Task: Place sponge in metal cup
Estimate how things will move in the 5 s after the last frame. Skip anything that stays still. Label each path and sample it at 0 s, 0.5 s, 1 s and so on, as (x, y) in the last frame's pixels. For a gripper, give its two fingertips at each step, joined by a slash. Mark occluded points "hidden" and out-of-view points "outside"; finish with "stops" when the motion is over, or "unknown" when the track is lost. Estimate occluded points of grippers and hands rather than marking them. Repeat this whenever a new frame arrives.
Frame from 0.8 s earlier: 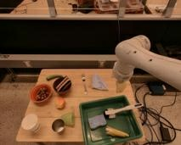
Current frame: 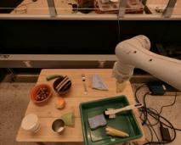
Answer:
robot's right gripper: (116, 91)/(110, 76) (116, 91)/(110, 76) (116, 91)/(110, 76) (116, 91)/(110, 76) (114, 100)/(109, 85) (111, 111)/(106, 100) (111, 112)/(106, 101) (107, 114)/(102, 104) (105, 117)/(100, 107) (102, 118)/(98, 112) (103, 125)/(94, 111)

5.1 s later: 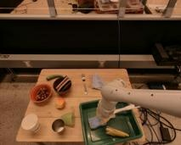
blue sponge: (97, 122) (97, 122) (97, 122) (97, 122) (96, 120) (87, 114) (67, 115) (58, 126) (58, 126) (57, 127) (55, 126)
robot's right gripper: (103, 126)/(93, 111) (103, 128)/(91, 110) (103, 130)/(91, 112) (99, 126)/(94, 117) (97, 119)/(94, 114) (91, 110)/(88, 105) (68, 111)/(64, 107) (59, 122)/(53, 119) (58, 123)/(53, 120) (61, 126)/(48, 118) (63, 127)/(44, 115)

